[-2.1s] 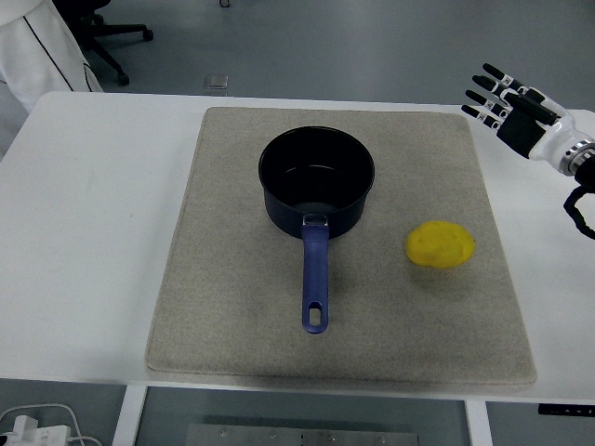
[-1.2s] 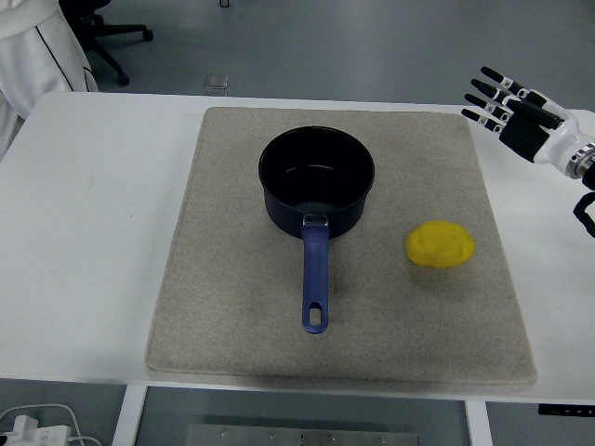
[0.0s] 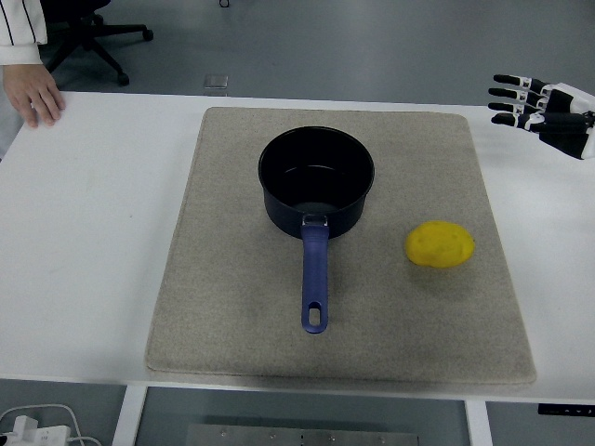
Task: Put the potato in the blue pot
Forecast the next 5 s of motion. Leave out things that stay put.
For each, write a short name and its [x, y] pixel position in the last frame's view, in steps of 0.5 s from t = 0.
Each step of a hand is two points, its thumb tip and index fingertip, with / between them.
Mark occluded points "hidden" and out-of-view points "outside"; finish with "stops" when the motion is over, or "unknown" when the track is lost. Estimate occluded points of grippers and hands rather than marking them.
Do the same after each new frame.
yellow potato: [440, 244] [440, 244] [440, 244] [440, 244] [440, 244] [440, 244] [440, 244] [440, 244] [440, 244] [444, 226] [443, 177]
right black and white robot hand: [517, 122]/[495, 78] [506, 100]/[500, 47] [497, 150]/[483, 94] [491, 190]/[465, 130] [478, 227]/[436, 165] [470, 247]/[430, 189] [457, 263]/[419, 206] [452, 268]/[416, 217] [448, 267]/[415, 223] [451, 249]/[419, 205] [449, 200]/[418, 154]
human hand on the left: [19, 109]/[34, 126] [19, 111]/[36, 126] [9, 104]/[19, 116] [2, 96]/[1, 105] [1, 96]/[2, 106] [1, 102]/[3, 113] [47, 85]/[56, 94] [60, 74]/[70, 81] [40, 88]/[51, 99] [39, 99]/[52, 111] [37, 102]/[52, 113]

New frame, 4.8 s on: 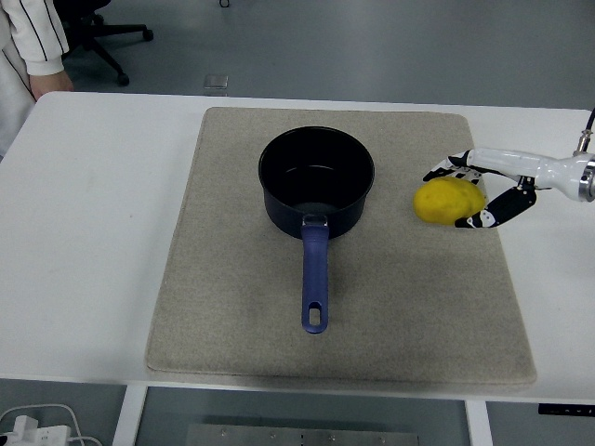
yellow potato: [449, 201] [426, 151] [370, 134] [321, 149] [314, 165] [313, 167] [307, 194] [305, 201] stops
right black and white robot hand: [456, 224]/[424, 179] [432, 174]/[402, 126] [376, 158]/[346, 109] [328, 171]/[300, 124] [319, 187]/[299, 134] [319, 189]/[299, 134] [324, 180]/[297, 126] [344, 145]/[327, 89] [381, 100]/[382, 50] [426, 88]/[435, 46] [457, 103]/[458, 65]

